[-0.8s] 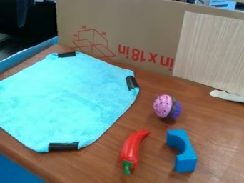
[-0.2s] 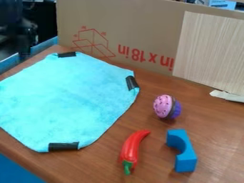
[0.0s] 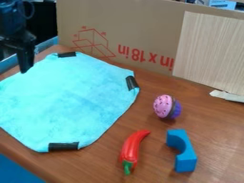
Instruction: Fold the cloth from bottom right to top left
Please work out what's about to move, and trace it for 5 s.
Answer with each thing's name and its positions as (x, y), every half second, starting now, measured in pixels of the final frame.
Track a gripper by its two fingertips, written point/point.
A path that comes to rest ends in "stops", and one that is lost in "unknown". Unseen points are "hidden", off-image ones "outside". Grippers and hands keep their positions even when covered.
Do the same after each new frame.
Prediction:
turquoise cloth with black tape: (64, 99) (64, 99) (64, 99) (64, 99) (64, 99) (64, 99) (64, 99) (63, 101) (63, 104) (62, 106) (62, 100)
black robot gripper: (26, 71)/(0, 59) (26, 93)/(5, 78) (24, 115)/(10, 97) (24, 136)/(11, 117) (29, 144)/(17, 127) (38, 150)/(27, 138) (50, 159)/(41, 147) (53, 162)/(47, 152) (50, 161)/(46, 154) (45, 152)/(45, 147) (42, 115)/(43, 110)

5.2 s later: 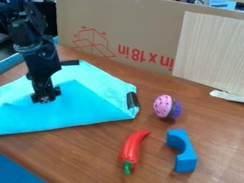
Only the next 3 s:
turquoise cloth with black tape: (62, 100) (63, 97) (66, 89) (65, 82) (64, 77) (64, 78) (64, 81)
black robot gripper: (45, 102)/(45, 98) (54, 86)/(53, 82) (62, 70)/(61, 66) (67, 62)/(66, 58) (69, 56)/(67, 53) (69, 53)/(64, 48) (68, 53)/(60, 45)

